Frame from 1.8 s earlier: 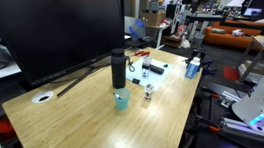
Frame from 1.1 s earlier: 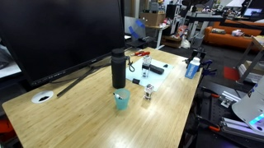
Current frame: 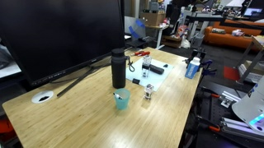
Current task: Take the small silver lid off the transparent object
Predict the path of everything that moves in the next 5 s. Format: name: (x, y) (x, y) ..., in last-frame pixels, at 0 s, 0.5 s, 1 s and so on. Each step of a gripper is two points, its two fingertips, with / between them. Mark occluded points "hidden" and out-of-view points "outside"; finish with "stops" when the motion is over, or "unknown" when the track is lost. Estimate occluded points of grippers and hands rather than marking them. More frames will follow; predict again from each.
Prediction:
gripper: (171, 30)/(169, 32) (158, 42)/(155, 46) (155, 49)/(151, 55) (155, 50)/(150, 55) (153, 52)/(149, 58) (152, 53)/(148, 59) (150, 52)/(146, 57) (151, 53)/(146, 58) (151, 54)/(146, 59) (149, 56)/(146, 59) (149, 56)/(146, 59)

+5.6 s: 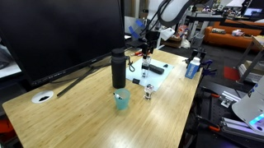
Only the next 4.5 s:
small silver lid: (147, 56) (147, 56) (147, 56) (147, 56) (146, 56) (147, 54) (153, 55) (162, 63) (168, 80) (168, 88)
gripper: (150, 53)/(145, 58) (150, 53)/(144, 57) (149, 55)/(144, 58) (147, 56)/(146, 57) (147, 56)/(146, 56) (147, 54)/(146, 54) (150, 50)/(150, 51) (162, 62)/(162, 63) (168, 79)/(168, 80) (168, 89)/(168, 90)

